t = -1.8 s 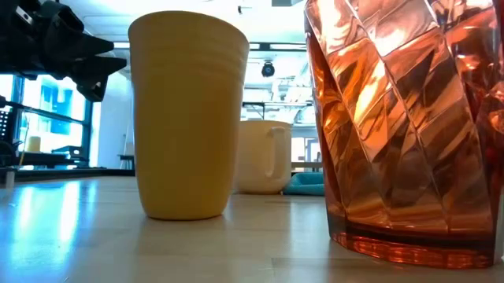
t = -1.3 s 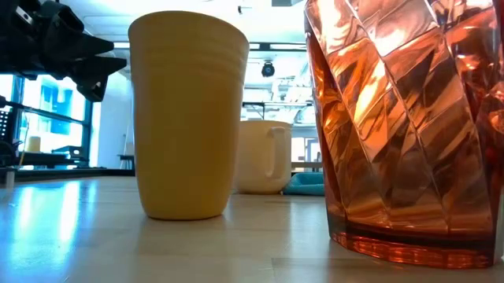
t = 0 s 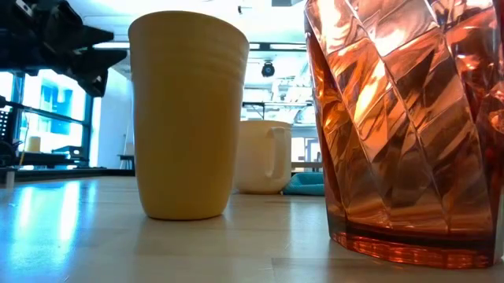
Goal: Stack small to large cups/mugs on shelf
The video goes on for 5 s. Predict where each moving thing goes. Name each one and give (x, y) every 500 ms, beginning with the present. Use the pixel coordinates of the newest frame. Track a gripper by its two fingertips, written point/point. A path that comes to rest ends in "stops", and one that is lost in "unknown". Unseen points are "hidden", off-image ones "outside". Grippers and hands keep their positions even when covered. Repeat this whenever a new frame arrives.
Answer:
robot's left gripper: (125, 52)/(113, 37) (124, 51)/(113, 30) (124, 45)/(115, 21) (131, 44)/(123, 22) (118, 23)/outside (149, 77)/(146, 55) (205, 34)/(198, 6) outside (194, 20)/outside (192, 31)/(188, 2) (175, 82)/(170, 60)
robot's right gripper: (405, 72)/(395, 78) (405, 72)/(395, 78) (402, 44)/(394, 59) (400, 40)/(393, 57) (400, 29)/(392, 44) (388, 64)/(385, 77) (389, 61)/(386, 75) (392, 64)/(388, 78) (395, 76)/(391, 90) (402, 45)/(394, 58) (402, 55)/(395, 67)

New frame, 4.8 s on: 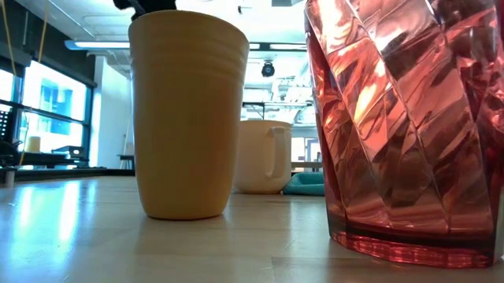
yellow plastic cup: (187, 114) (187, 114) (190, 112) (204, 96) (231, 67) (255, 54) (251, 70) (253, 74) (257, 84) (259, 102) (254, 112)
robot's left gripper: (181, 67)/(176, 45) (177, 79)/(174, 55) (193, 90)/(194, 68) (203, 87)/(203, 85) (229, 54)/(229, 54) (248, 42)/(248, 42) (243, 56)/(243, 56) (241, 66)/(241, 66) (245, 73)/(245, 73) (252, 90)/(252, 90) (243, 97)/(243, 97)
robot's right gripper: (401, 45)/(394, 58) (401, 57)/(394, 69) (400, 61)/(394, 72) (400, 63)/(394, 74) (400, 63)/(394, 74) (400, 67)/(395, 79) (399, 71)/(394, 82) (397, 72)/(393, 83) stops

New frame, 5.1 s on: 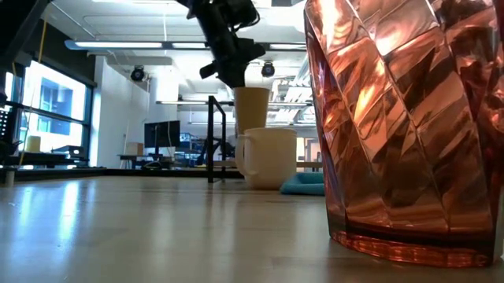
yellow plastic cup: (251, 113) (253, 118) (255, 124) (253, 126) (251, 127) (252, 129) stops
robot's left gripper: (242, 96)/(242, 96) (247, 101)/(247, 101) (249, 108)/(249, 108) (247, 108)/(247, 108) (242, 111)/(242, 111) (245, 113)/(245, 113) (248, 118)/(248, 118) (246, 118)/(246, 118) (246, 118)/(248, 117) (244, 119)/(252, 116) (248, 102)/(258, 98)

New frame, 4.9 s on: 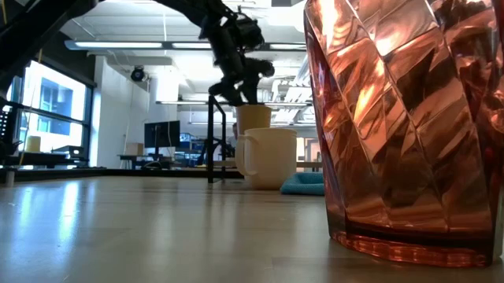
red translucent faceted tumbler: (411, 122) (411, 122) (411, 122) (411, 122) (411, 122) (411, 122) (411, 122) (411, 122) (411, 122) (415, 122) (423, 121)
robot's left gripper: (245, 113)/(255, 110) (238, 70)/(247, 65) (212, 31)/(219, 22) (214, 6)/outside outside (187, 36)/(188, 31) (158, 50)/(160, 39) (151, 71)/(152, 61) (155, 70)/(155, 64) (155, 71)/(155, 65) (159, 69)/(160, 64)
robot's right gripper: (397, 81)/(394, 92) (415, 69)/(409, 85) (453, 50)/(445, 73) outside/(433, 25) outside/(392, 21) outside/(356, 20) outside/(379, 16) (383, 5)/(378, 39) (368, 40)/(366, 73) (383, 61)/(380, 90) (388, 65)/(384, 94)

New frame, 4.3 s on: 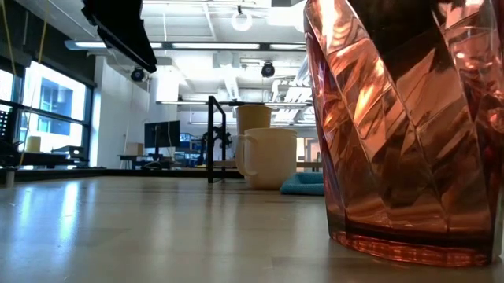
red translucent faceted tumbler: (411, 122) (420, 121) (428, 120) (437, 119) (422, 84) (392, 66) (353, 60) (320, 59) (313, 76) (307, 102) (305, 117)
robot's left gripper: (155, 71)/(154, 66) (157, 70)/(158, 65) (159, 69)/(160, 64) (159, 69)/(160, 64) (159, 69)/(160, 64) (159, 69)/(160, 64) (156, 69)/(158, 64) (148, 57)/(151, 50) (150, 52)/(154, 44) (156, 47)/(161, 37) (157, 46)/(163, 37)
robot's right gripper: (371, 48)/(370, 79) (387, 66)/(383, 94) (391, 57)/(386, 88) (381, 76)/(377, 109) (375, 95)/(375, 98) (340, 77)/(340, 77) (326, 63)/(326, 63) (317, 61)/(317, 61) (314, 79)/(314, 79) (305, 105)/(305, 105) (306, 118)/(306, 118)

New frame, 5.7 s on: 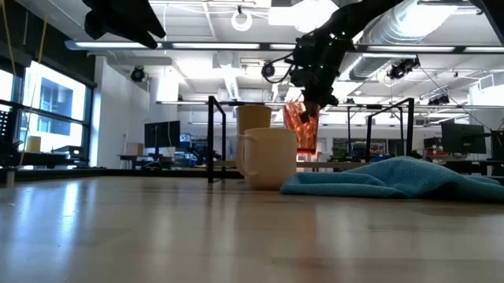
robot's right gripper: (302, 128)/(302, 128) (301, 131)/(301, 131) (304, 134)/(304, 134) (304, 137)/(304, 137) (308, 138)/(308, 138) (309, 139)/(311, 140) (306, 131)/(306, 131) (308, 129)/(308, 129) (307, 128)/(308, 128) (305, 133)/(306, 133) (306, 135)/(307, 136)

